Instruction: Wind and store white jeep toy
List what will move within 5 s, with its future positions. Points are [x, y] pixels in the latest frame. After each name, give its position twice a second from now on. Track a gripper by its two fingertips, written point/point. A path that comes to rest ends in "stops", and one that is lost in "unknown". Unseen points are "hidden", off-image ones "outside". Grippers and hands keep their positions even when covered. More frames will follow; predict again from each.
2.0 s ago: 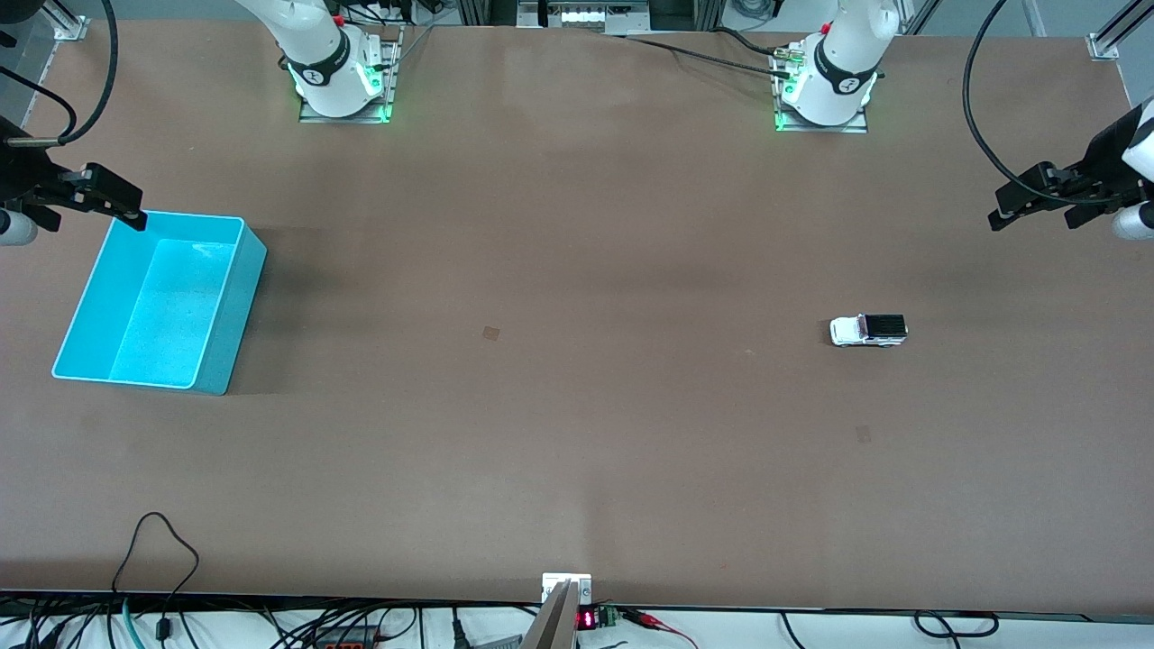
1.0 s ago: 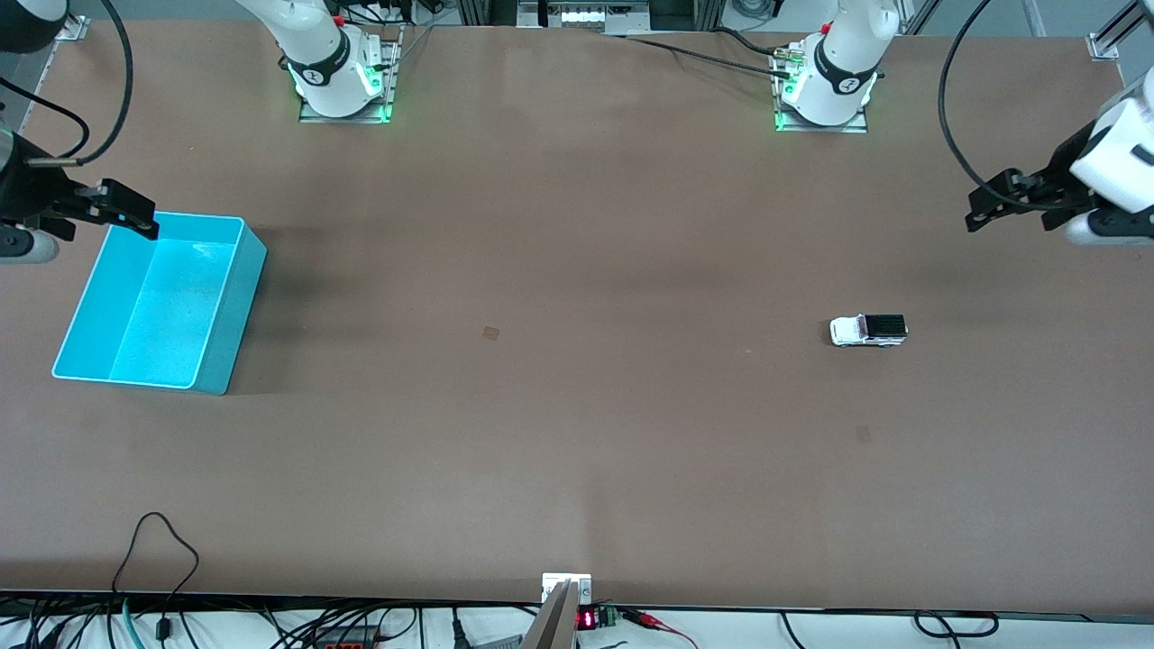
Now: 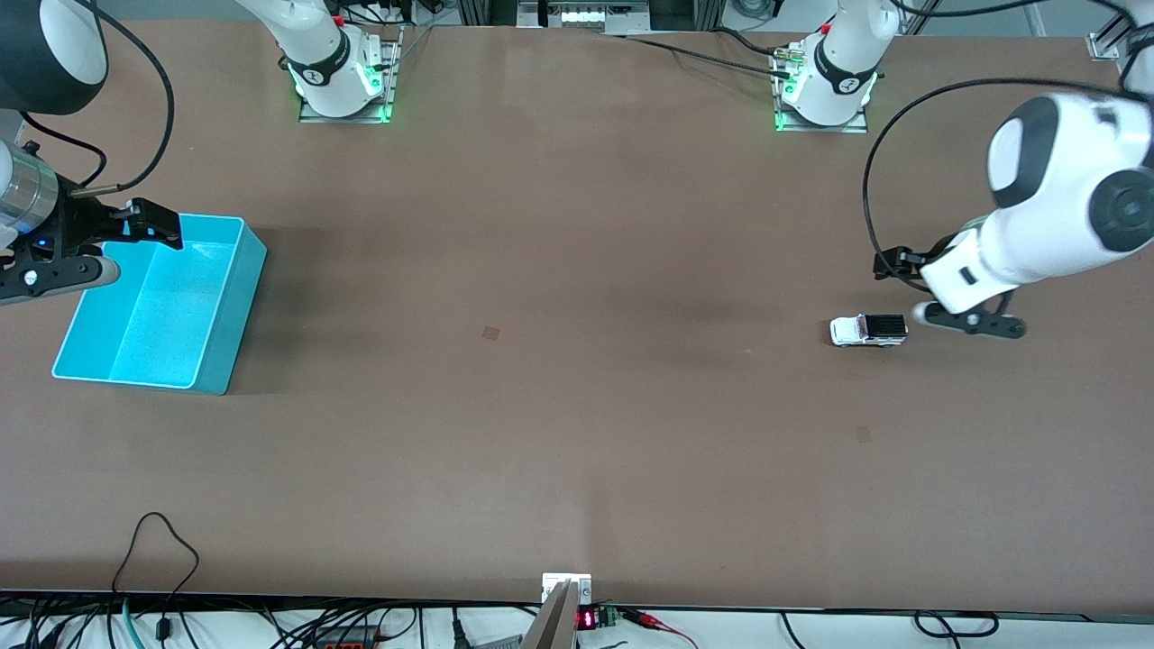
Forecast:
robot's left gripper: [881, 273]/[937, 283] [892, 280]/[938, 308] [908, 295]/[936, 339] [899, 307]/[908, 355] [874, 302]/[880, 348] [879, 305]/[885, 350] [878, 305]/[883, 350] [880, 304]/[884, 347] [879, 308]/[883, 345] stops
robot's right gripper: [103, 256]/[175, 243] [88, 268]/[160, 241] [83, 275]/[154, 243] [84, 280]/[157, 247] [79, 287]/[150, 250] [82, 290]/[149, 252] [75, 290]/[139, 252] [79, 289]/[140, 252] stops

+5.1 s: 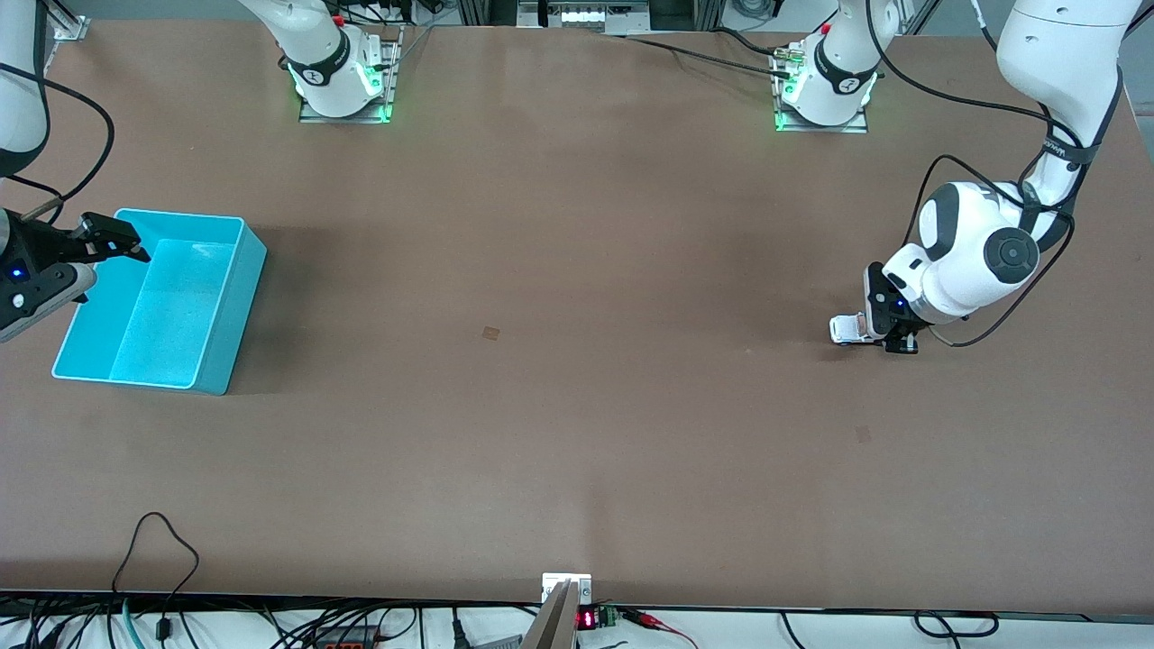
white jeep toy: [867, 328] [867, 328] [867, 328] [883, 328] [903, 328] [924, 328] [943, 327] [961, 326] [967, 326] [913, 325] [827, 324]
robot's left gripper: [878, 317]/[881, 340] [878, 317]/[881, 340] [878, 317]/[881, 340] [890, 316]/[893, 340] [914, 315]/[918, 339] [938, 315]/[941, 339] [954, 315]/[958, 338] [972, 315]/[976, 338] [985, 315]/[988, 339] [982, 296]/[978, 343] [979, 294]/[974, 344]
robot's right gripper: [86, 294]/[143, 257] [84, 293]/[141, 257] [83, 293]/[141, 258] [83, 292]/[141, 258] [83, 292]/[141, 258] [94, 286]/[156, 261] [112, 280]/[176, 262] stops

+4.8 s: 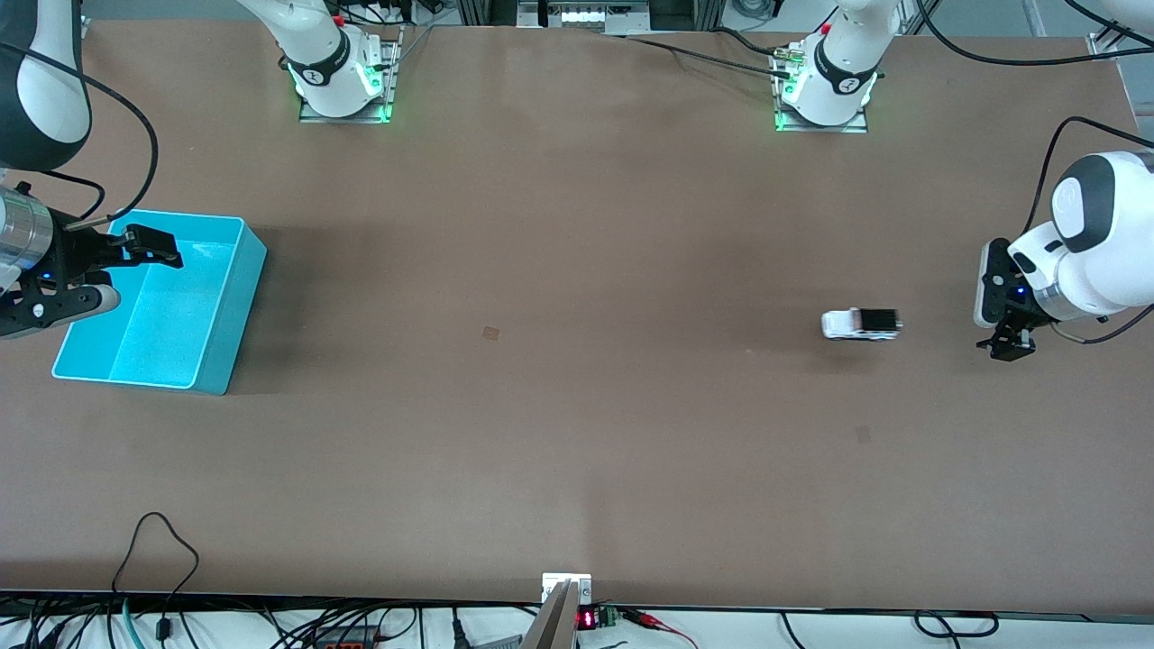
white jeep toy: [862, 324] [748, 323] [617, 319] [488, 317] [368, 314] [301, 314] [283, 312] stops
robot's left gripper: [988, 292]/[983, 343] [931, 298]/[925, 349] [867, 299]/[877, 351] [873, 320]/[911, 366] [895, 341]/[953, 374] [934, 348]/[996, 367] [955, 337]/[1019, 341] [981, 308]/[1048, 308] [981, 277]/[1049, 273] [989, 269]/[1057, 265] [989, 263]/[1058, 260]
robot's right gripper: [112, 279]/[176, 261] [112, 279]/[176, 261] [109, 279]/[173, 261] [105, 277]/[169, 259] [106, 270]/[170, 253] [149, 270]/[204, 243] [181, 295]/[223, 253] [226, 313]/[252, 264] [254, 316]/[272, 267] [266, 321]/[274, 273] [274, 328]/[282, 282]

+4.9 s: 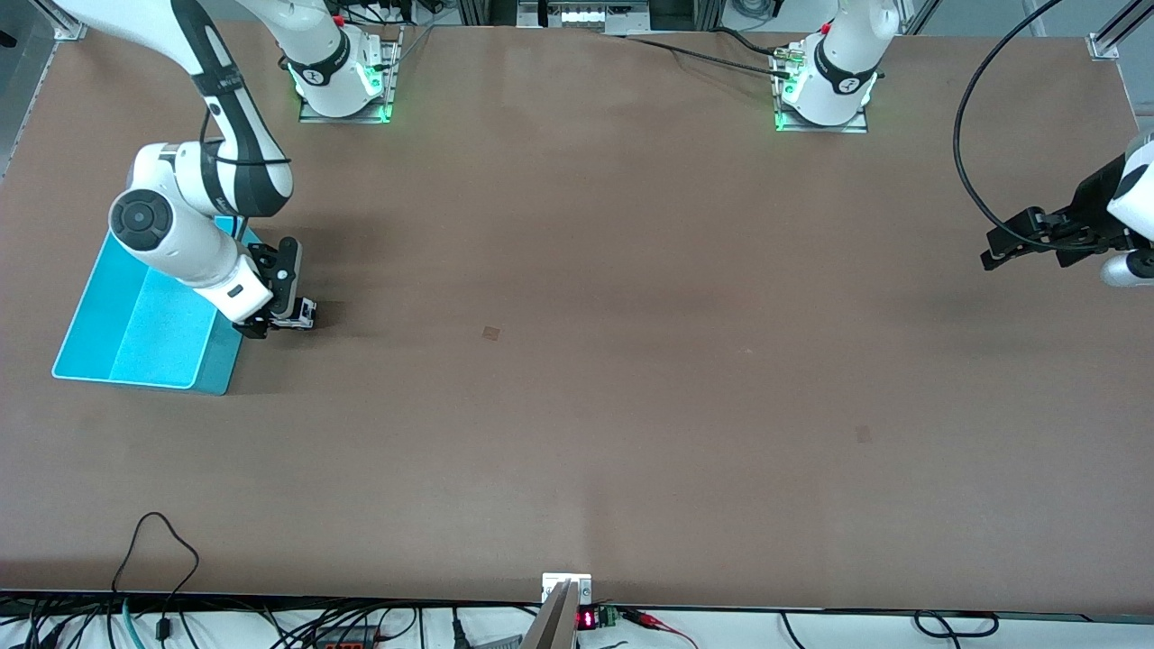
white jeep toy: [281, 312] [281, 312] [281, 312] [281, 312] [281, 312] [281, 313] [278, 317] [256, 313] [208, 295] [172, 282] [169, 285]
robot's right gripper: [271, 326]/[280, 280] [279, 335]/[283, 290] [279, 336]/[283, 292] [282, 334]/[284, 290] [285, 331]/[287, 298] [285, 329]/[287, 305] [277, 336]/[287, 312] [248, 337]/[270, 316] [195, 298]/[225, 287] [144, 280]/[175, 274] [143, 285]/[172, 283]

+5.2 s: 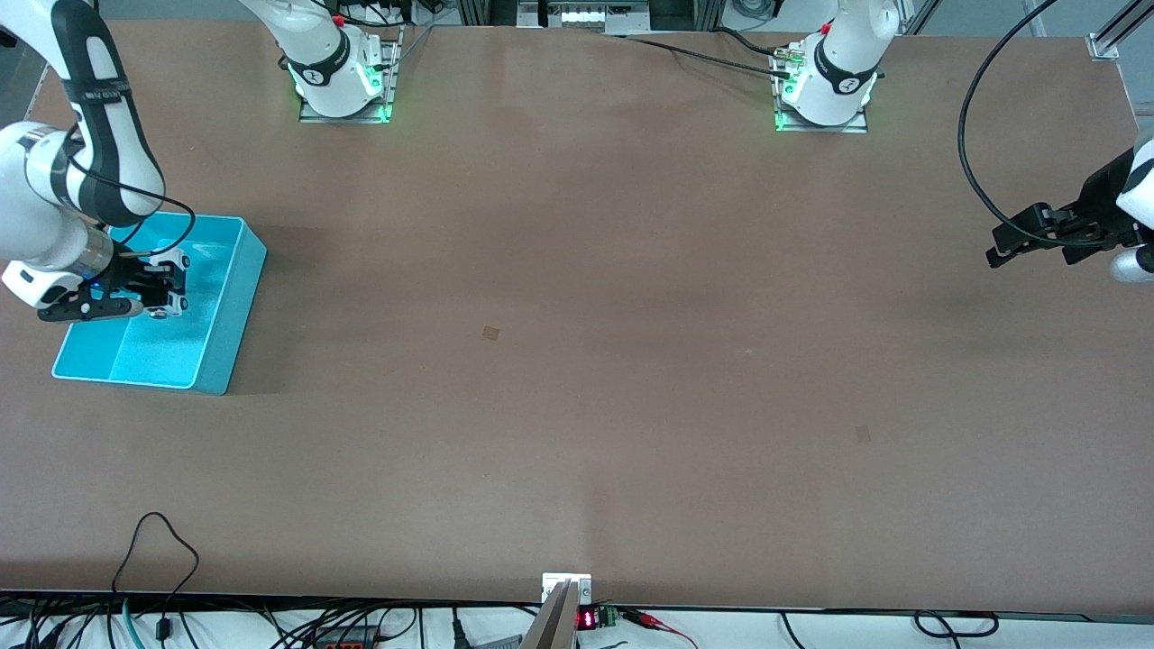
white jeep toy: [168, 287] [180, 292] [189, 292] stops
robot's right gripper: [151, 292]/[179, 289] [162, 298]/[189, 296] [172, 295]/[198, 293] [178, 294]/[203, 292] [179, 295]/[204, 294] [181, 297]/[206, 296] [184, 298]/[223, 295] [179, 300]/[224, 297] [164, 312]/[212, 308] [118, 320]/[170, 315] [58, 291]/[120, 281]

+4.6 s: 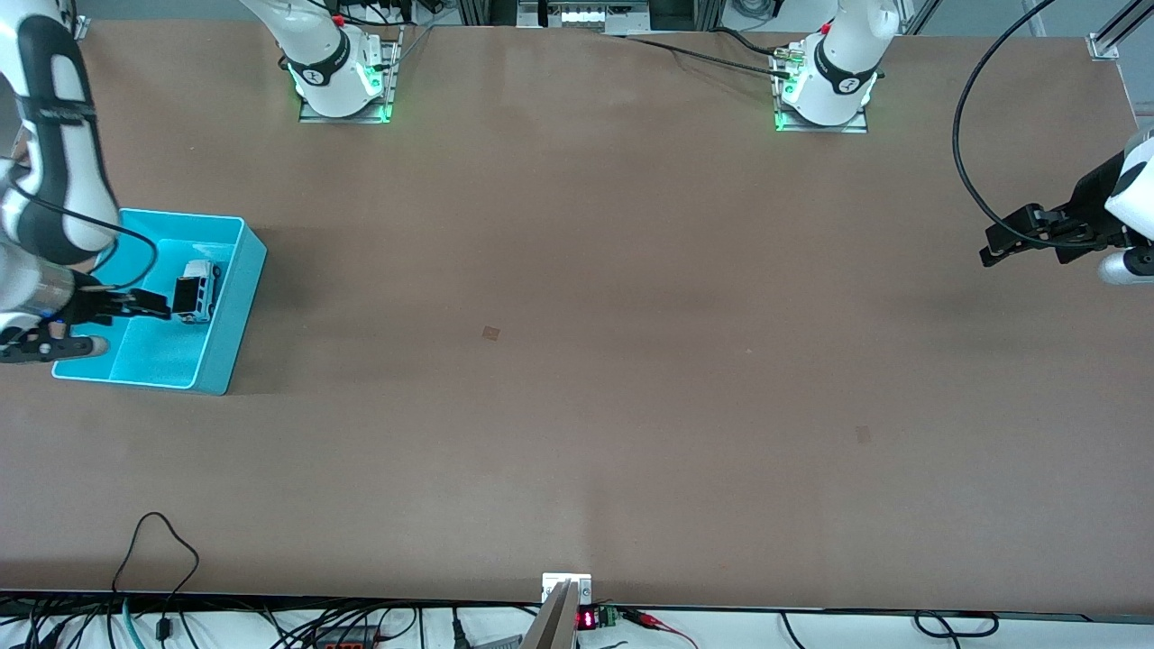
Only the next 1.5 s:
robot's right gripper: [111, 318]/[165, 313] [49, 287]/[113, 277] outside/[59, 255] [40, 267]/[117, 258]

